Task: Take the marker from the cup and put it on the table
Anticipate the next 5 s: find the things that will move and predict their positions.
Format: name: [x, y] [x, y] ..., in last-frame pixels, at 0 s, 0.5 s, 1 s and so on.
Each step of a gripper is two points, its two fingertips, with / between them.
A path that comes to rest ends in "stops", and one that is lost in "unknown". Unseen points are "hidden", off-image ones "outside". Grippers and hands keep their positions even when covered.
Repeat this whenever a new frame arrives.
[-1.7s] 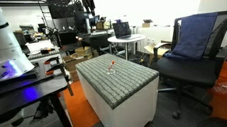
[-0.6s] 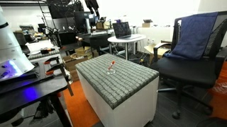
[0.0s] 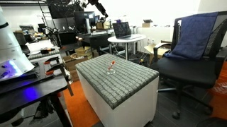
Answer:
gripper: [108, 17]/[105, 15] [111, 23]/[110, 19] [112, 22]/[111, 18] [113, 20]/[114, 15] [111, 25]/[114, 17] [109, 36]/[114, 29] [109, 43]/[114, 36] [109, 45]/[114, 39] [110, 49]/[115, 44] [109, 53]/[115, 48] [108, 57]/[114, 51]

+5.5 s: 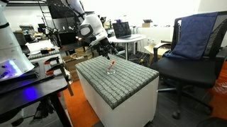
gripper: [109, 59]/[115, 54] [110, 60]/[115, 55] [110, 62]/[115, 57] [111, 61]/[115, 57] [111, 61]/[114, 57] [110, 61]/[113, 58] [110, 63]/[113, 60] [110, 64]/[113, 61] [111, 64]/[114, 62] [111, 65]/[114, 63] [113, 65]/[114, 64]

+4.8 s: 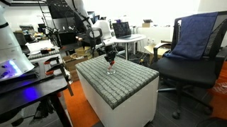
marker with orange cap: [111, 66] [112, 65] [112, 64] [112, 59] [112, 55] [117, 52] [121, 52] [125, 56] [129, 67] [133, 78] [134, 82]
gripper: [112, 65]/[114, 63] [113, 64]/[114, 64] [113, 63]/[114, 62] [113, 59]/[113, 58] [113, 54]/[114, 53] [117, 50]/[118, 49] [121, 51]/[122, 49] [123, 53]/[125, 52] [125, 59]/[127, 58] [125, 62]/[129, 58] [122, 62]/[131, 55]

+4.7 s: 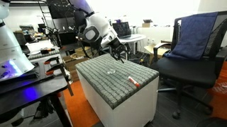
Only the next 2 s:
gripper: [124, 62]/[130, 57] [122, 62]/[131, 54] [120, 56]/[128, 48] [116, 46]/[123, 38] [114, 43]/[120, 34]

